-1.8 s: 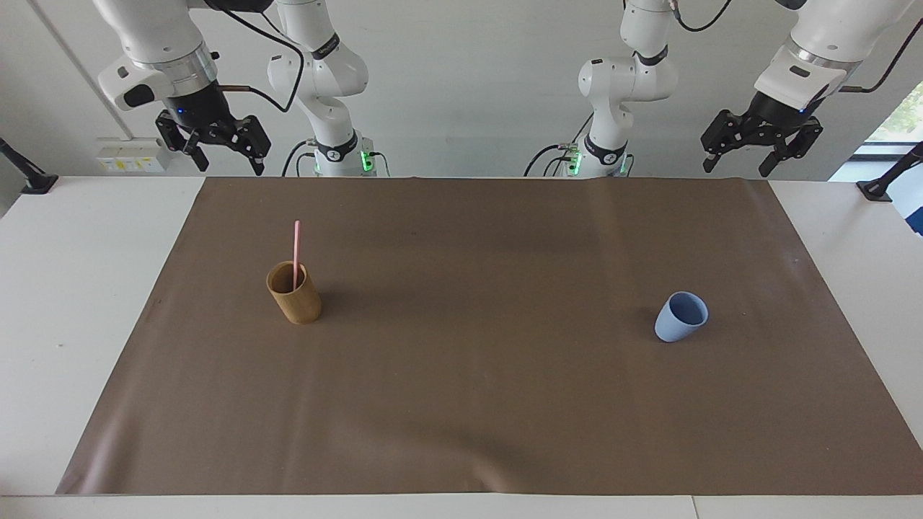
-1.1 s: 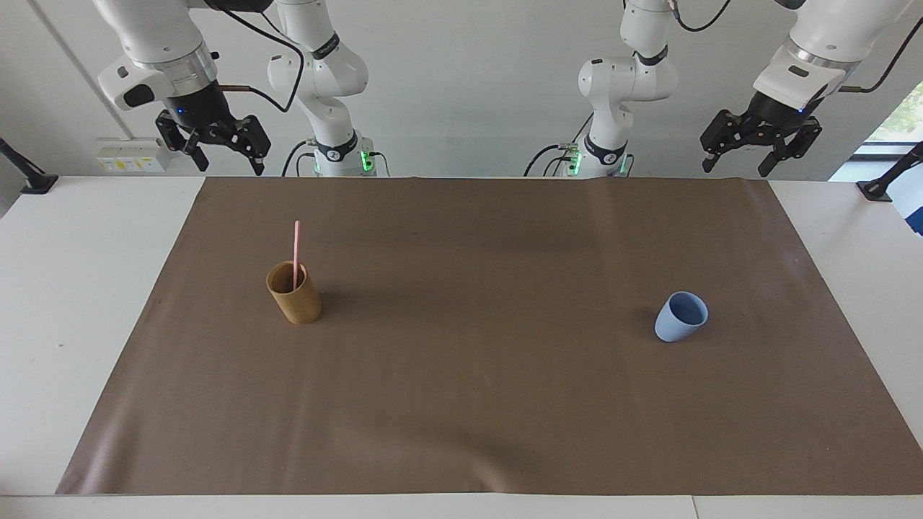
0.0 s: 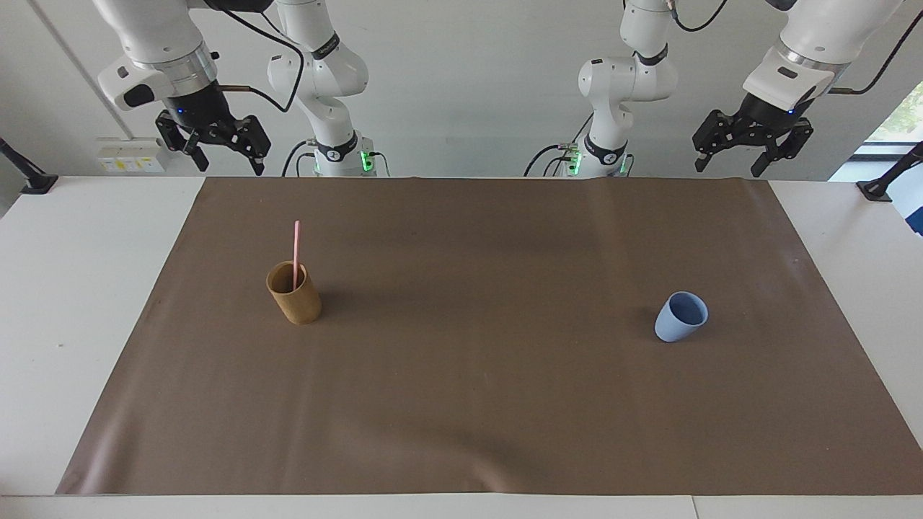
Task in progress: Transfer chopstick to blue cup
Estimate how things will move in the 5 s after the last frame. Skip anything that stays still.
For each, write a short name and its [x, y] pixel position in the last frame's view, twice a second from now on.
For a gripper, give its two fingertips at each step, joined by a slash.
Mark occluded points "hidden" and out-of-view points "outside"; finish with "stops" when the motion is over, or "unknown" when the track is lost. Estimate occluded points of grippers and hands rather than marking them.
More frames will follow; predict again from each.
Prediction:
robot's left gripper: [703, 168]/[755, 173] [701, 167]/[754, 172] [700, 168]/[753, 172] [700, 168]/[752, 173] [707, 185]/[761, 189] [707, 249]/[755, 249] [699, 309]/[743, 308] [688, 319]/[729, 317] [685, 313]/[724, 312] [695, 313]/[701, 313] [687, 305]/[690, 304]

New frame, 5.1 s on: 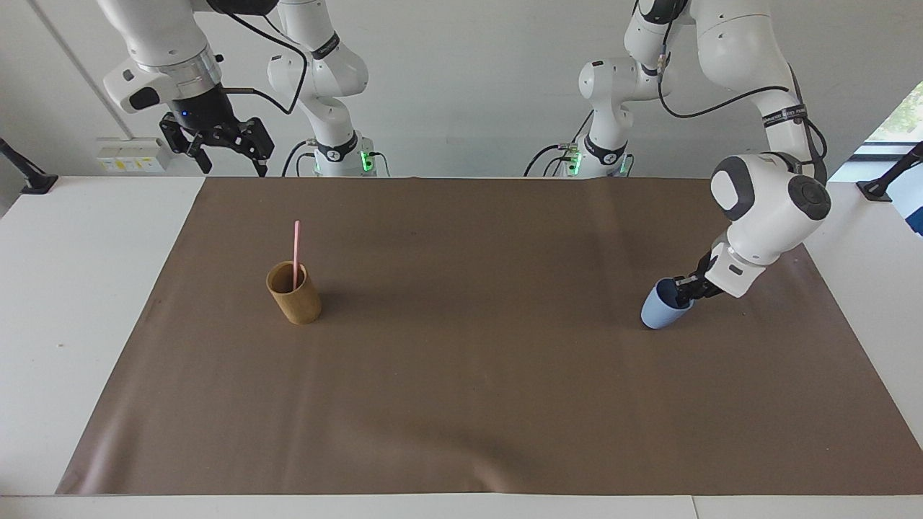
blue cup: [666, 303] [596, 297] [531, 283] [497, 272] stops
robot's left gripper: [680, 305]/[683, 304] [613, 302]/[615, 302] [540, 284]/[542, 284] [508, 272]/[510, 272] [503, 272]/[506, 272] [494, 271]/[516, 271] [493, 260]/[532, 261] [584, 230]/[629, 232] [676, 214]/[728, 222] [681, 177]/[735, 187] [687, 179]/[743, 189]
robot's right gripper: [210, 169]/[262, 172] [210, 170]/[262, 173] [210, 170]/[262, 174] [211, 171]/[262, 175] [211, 172]/[262, 175] [207, 171]/[258, 175] [212, 177]/[262, 181] [256, 212]/[295, 222] [272, 243]/[305, 255] [276, 231]/[308, 243] [282, 232]/[311, 240]

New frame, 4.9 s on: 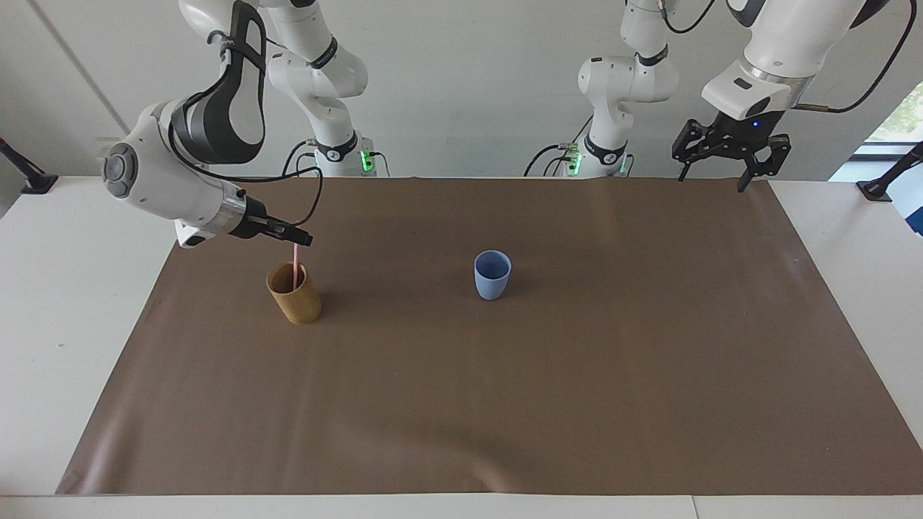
pink chopstick: [296, 268] [296, 268] [295, 270] [294, 272] [291, 253] [326, 225] [413, 217] [483, 224] [500, 232] [500, 241] [503, 251]
robot's right gripper: [280, 231]/[310, 241] [295, 236]/[305, 238] [300, 236]/[303, 236] [292, 233]/[295, 233] [289, 216]/[292, 216] [319, 171]/[322, 172] [430, 173]/[433, 174] [503, 187]/[505, 189] [513, 193]/[514, 196] [507, 209]/[509, 212] [511, 224]/[514, 228]

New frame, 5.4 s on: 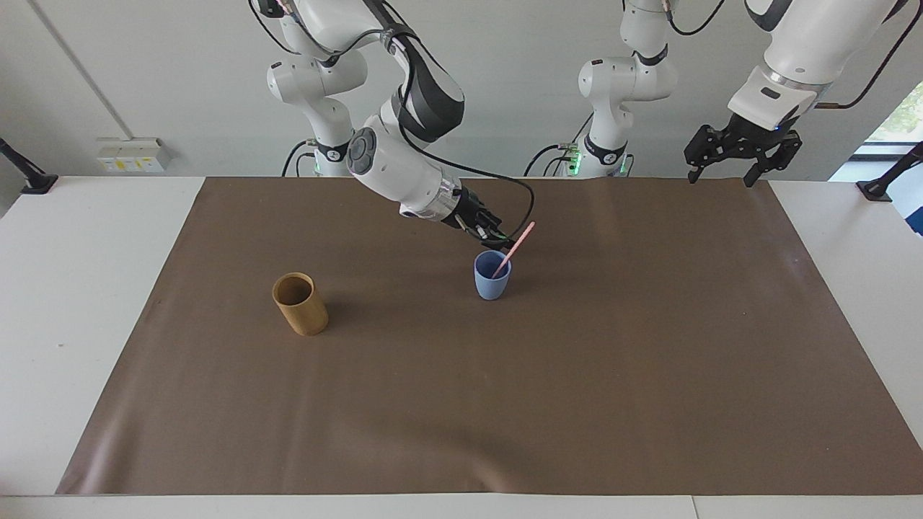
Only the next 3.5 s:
robot's right gripper: [497, 225]/[510, 244] [427, 251]/[461, 265] [349, 242]/[394, 250] [287, 185]/[337, 192] [226, 157]/[276, 166] [203, 166]/[252, 174] stops

